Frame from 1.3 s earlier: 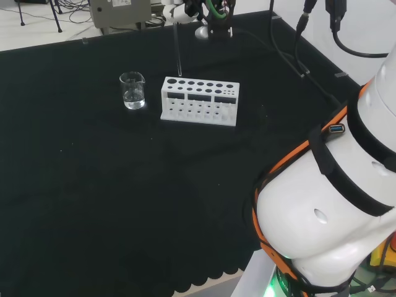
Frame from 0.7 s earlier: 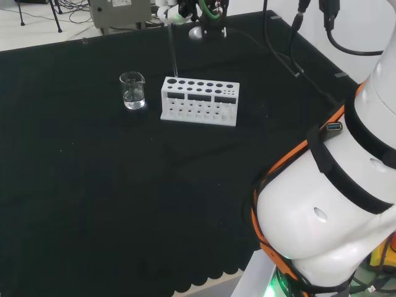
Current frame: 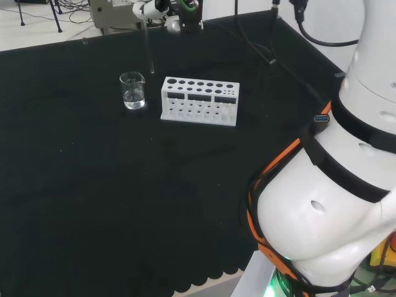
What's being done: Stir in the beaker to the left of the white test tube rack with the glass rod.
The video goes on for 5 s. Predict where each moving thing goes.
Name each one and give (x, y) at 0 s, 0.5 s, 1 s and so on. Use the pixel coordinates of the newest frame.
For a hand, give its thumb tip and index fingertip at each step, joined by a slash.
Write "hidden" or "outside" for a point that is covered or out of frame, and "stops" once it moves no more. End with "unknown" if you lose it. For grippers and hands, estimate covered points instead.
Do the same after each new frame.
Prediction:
glass rod: (147, 40) (134, 41) (129, 40) (129, 41) (132, 49) (136, 59) (137, 68) (123, 67) (119, 64) (132, 53) (140, 62)
five-fingered robot hand: (146, 11)/(139, 9) (133, 13)/(126, 11) (129, 12)/(121, 10) (129, 13)/(122, 11) (133, 21)/(125, 20) (138, 32)/(131, 32) (140, 41)/(132, 41) (121, 40)/(113, 40) (116, 37)/(108, 38) (136, 24)/(129, 24) (147, 34)/(139, 35)

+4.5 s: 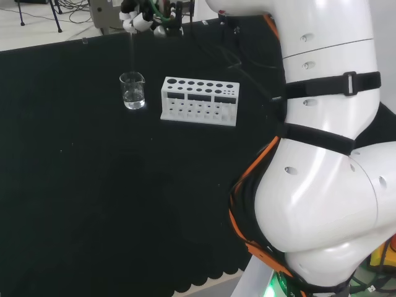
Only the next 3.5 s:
glass rod: (132, 53) (140, 62) (137, 61) (135, 60) (132, 59) (137, 64) (131, 61) (125, 53)
five-fingered robot hand: (136, 24)/(129, 24) (147, 34)/(139, 35) (143, 33)/(135, 34) (139, 32)/(131, 33) (135, 31)/(127, 32) (141, 37)/(133, 37) (133, 32)/(125, 33) (127, 24)/(118, 25)

